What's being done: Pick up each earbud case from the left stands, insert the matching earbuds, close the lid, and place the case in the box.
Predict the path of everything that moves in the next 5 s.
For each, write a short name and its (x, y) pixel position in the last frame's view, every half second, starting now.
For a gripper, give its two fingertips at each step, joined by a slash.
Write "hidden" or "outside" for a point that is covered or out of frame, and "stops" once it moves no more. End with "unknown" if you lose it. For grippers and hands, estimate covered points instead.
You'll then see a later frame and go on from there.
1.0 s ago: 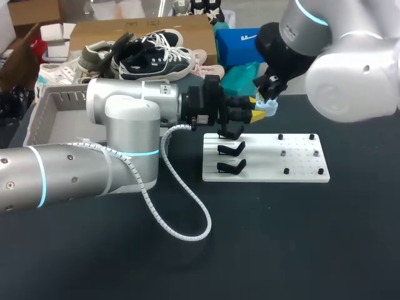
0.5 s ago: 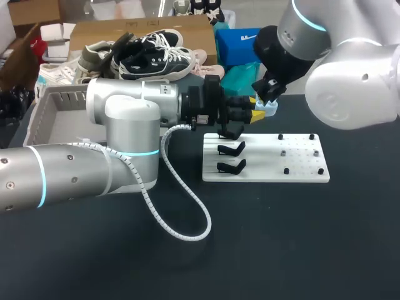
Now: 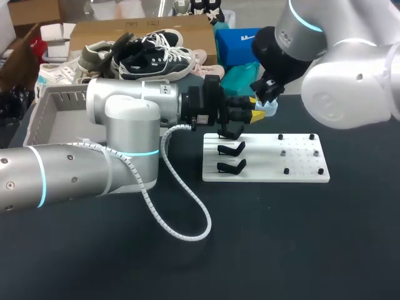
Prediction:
light blue earbud case: (266, 106) (266, 106) (266, 106) (266, 106) (266, 106) (266, 106) (266, 105) (266, 105) (266, 105) (263, 104) (245, 100)
robot's right gripper: (262, 102)/(267, 99) (262, 102)/(267, 99) (260, 103)/(266, 101) (260, 103)/(269, 99) (265, 97)/(274, 94) (269, 105)/(278, 101) (267, 103)/(275, 100) (265, 92)/(274, 89) (268, 78)/(277, 76) (265, 87)/(274, 85) (268, 93)/(277, 91)

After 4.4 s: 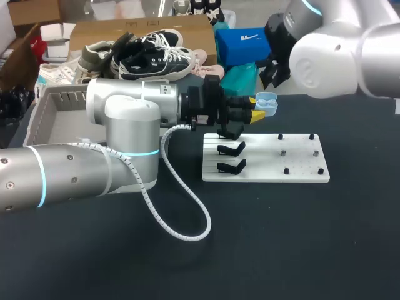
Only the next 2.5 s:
light blue earbud case: (266, 105) (249, 101) (231, 97) (214, 92) (180, 106) (146, 120)
robot's left gripper: (262, 106)/(264, 113) (262, 106)/(264, 114) (257, 101)/(259, 108) (208, 92)/(210, 99) (158, 121)/(162, 127) (139, 121)/(145, 127)
robot's right gripper: (265, 86)/(273, 84) (268, 92)/(277, 90) (275, 91)/(285, 90) (298, 94)/(308, 93) (293, 101)/(302, 99) (288, 103)/(297, 102)

